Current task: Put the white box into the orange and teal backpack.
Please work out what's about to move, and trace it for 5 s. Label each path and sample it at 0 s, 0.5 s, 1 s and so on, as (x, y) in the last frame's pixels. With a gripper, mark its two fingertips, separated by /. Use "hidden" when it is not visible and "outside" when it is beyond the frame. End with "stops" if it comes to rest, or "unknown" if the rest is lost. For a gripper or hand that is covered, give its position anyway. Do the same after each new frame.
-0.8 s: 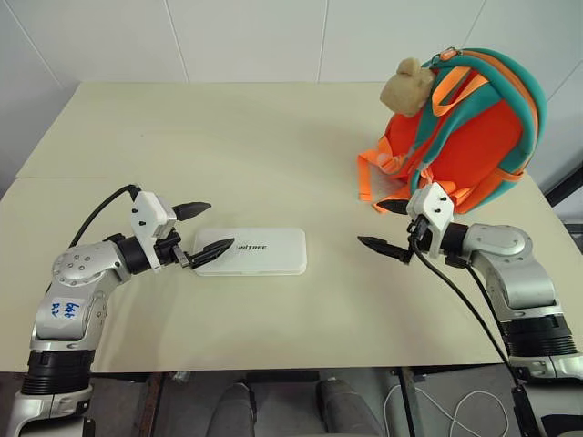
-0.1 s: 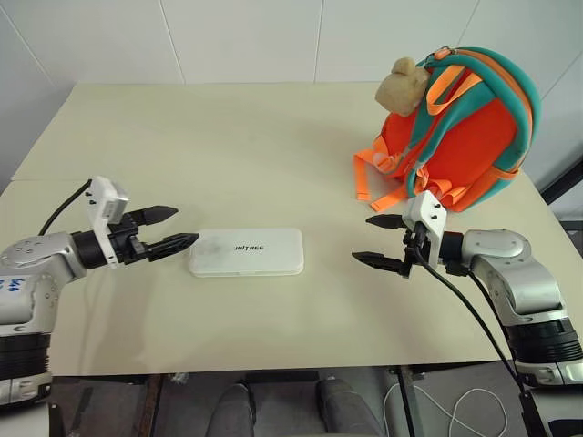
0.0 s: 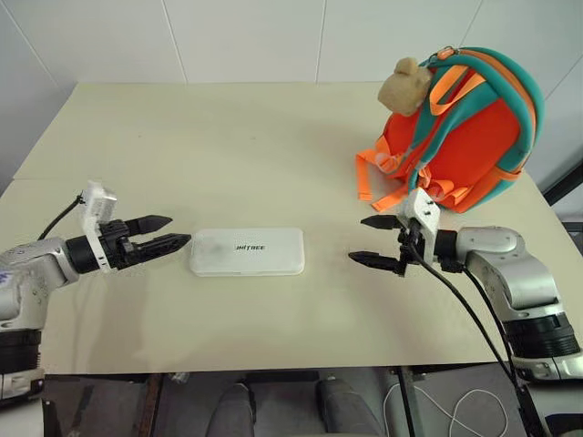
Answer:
white box: (248, 251) (248, 251) (248, 251) (250, 252) (261, 254) (262, 255) (258, 245) (245, 239) (189, 217) (173, 207) (198, 133)
orange and teal backpack: (465, 132) (465, 132) (465, 132) (465, 132) (465, 132) (465, 132) (465, 132) (455, 128) (404, 137) (359, 180) (359, 185)
tan plush zipper charm: (407, 89) (407, 89) (407, 89) (407, 89) (407, 89) (407, 89) (407, 89) (398, 82) (329, 117) (300, 178) (298, 188)
left gripper: (173, 219)/(192, 237) (193, 231)/(207, 241) (212, 243)/(222, 244) (229, 251)/(236, 247) (242, 257)/(248, 255) (244, 260)/(250, 258) (242, 252)/(247, 250) (232, 247)/(237, 245) (183, 228)/(187, 224) (169, 223)/(172, 218) (187, 164)/(190, 157)
right gripper: (360, 221)/(348, 255) (338, 227)/(326, 259) (316, 232)/(303, 263) (309, 232)/(295, 260) (305, 226)/(291, 256) (369, 199)/(345, 225) (427, 146)/(398, 160) (411, 129)/(384, 139) (343, 170)/(328, 172) (348, 229)/(339, 233) (343, 234)/(334, 238)

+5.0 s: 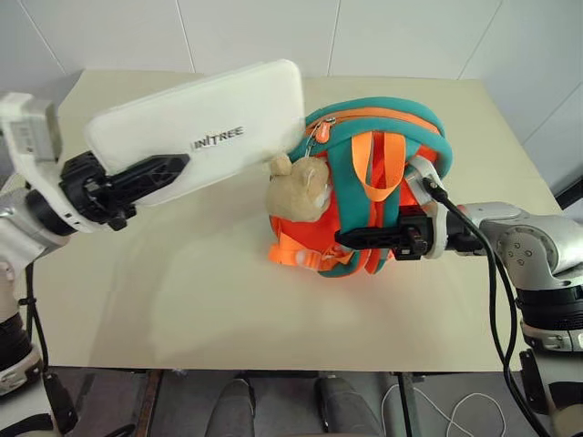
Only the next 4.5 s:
white box: (198, 133) (244, 145) (271, 153) hidden hidden hidden hidden hidden hidden hidden
orange and teal backpack: (359, 185) (360, 180) (360, 177) (357, 177) (356, 177) (355, 177) (351, 175) (344, 176) (354, 174) (362, 175)
tan plush zipper charm: (298, 188) (292, 178) (285, 172) (280, 173) (289, 178) (298, 182) (264, 161) (212, 166) (240, 202) (253, 225)
left gripper: (187, 164)/(190, 157) (237, 156)/(240, 167) (290, 154)/(291, 175) (320, 154)/(318, 184) (310, 153)/(312, 195) (301, 153)/(306, 205) (254, 134)/(263, 164) (196, 145)/(206, 161) (228, 185)/(238, 202) (241, 204)/(248, 229)
right gripper: (343, 234)/(334, 238) (341, 231)/(331, 234) (337, 227)/(328, 231) (334, 225)/(325, 229) (335, 224)/(326, 227) (335, 222)/(326, 224) (335, 221)/(326, 224) (337, 221)/(328, 223) (343, 218)/(331, 220) (379, 206)/(345, 225)

